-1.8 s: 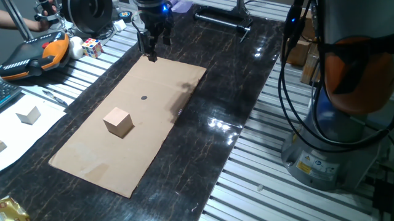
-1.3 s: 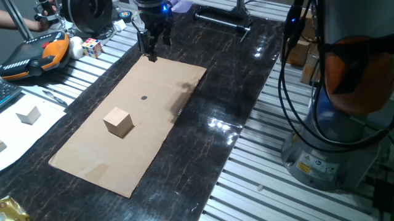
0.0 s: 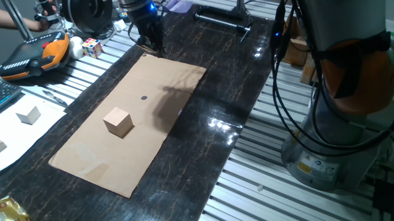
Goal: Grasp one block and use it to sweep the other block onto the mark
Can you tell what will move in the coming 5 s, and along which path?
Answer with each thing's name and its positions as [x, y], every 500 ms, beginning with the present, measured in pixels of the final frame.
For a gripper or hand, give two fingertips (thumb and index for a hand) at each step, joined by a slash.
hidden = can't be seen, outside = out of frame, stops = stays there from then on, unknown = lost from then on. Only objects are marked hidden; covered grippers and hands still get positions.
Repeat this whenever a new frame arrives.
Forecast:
human hand: [50, 18]/[54, 7] [48, 15]/[52, 5] [46, 11]/[50, 3] outside outside outside outside outside outside outside outside
gripper: [162, 54]/[162, 54] [162, 54]/[162, 54] [162, 54]/[162, 54] [161, 55]/[161, 55] [162, 54]/[162, 54] [153, 59]/[156, 55] [131, 76]/[143, 66] [125, 99]/[140, 87] [117, 108]/[134, 92] [116, 109]/[133, 93] [109, 115]/[129, 99]

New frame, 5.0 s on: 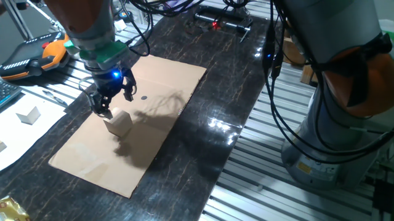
wooden cube: [118, 122] [118, 122] [118, 122] [118, 122] [118, 122] [119, 122] [119, 116] [123, 105] [132, 92] [139, 90] [141, 93]
gripper: [109, 115]/[129, 99] [108, 116]/[128, 100] [108, 120]/[128, 104] [108, 124]/[128, 107] [109, 125]/[129, 109] [110, 126]/[128, 111] [112, 122]/[126, 109] [115, 108]/[128, 95] [128, 96]/[139, 83] [133, 94]/[145, 81] [137, 95]/[149, 84]

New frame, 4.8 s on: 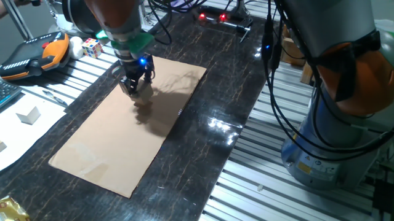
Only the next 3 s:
gripper: [135, 95]/[147, 83] [137, 97]/[148, 86] [138, 98]/[150, 87] [137, 98]/[151, 84] [130, 93]/[147, 78] [126, 92]/[136, 84] [128, 96]/[129, 95]

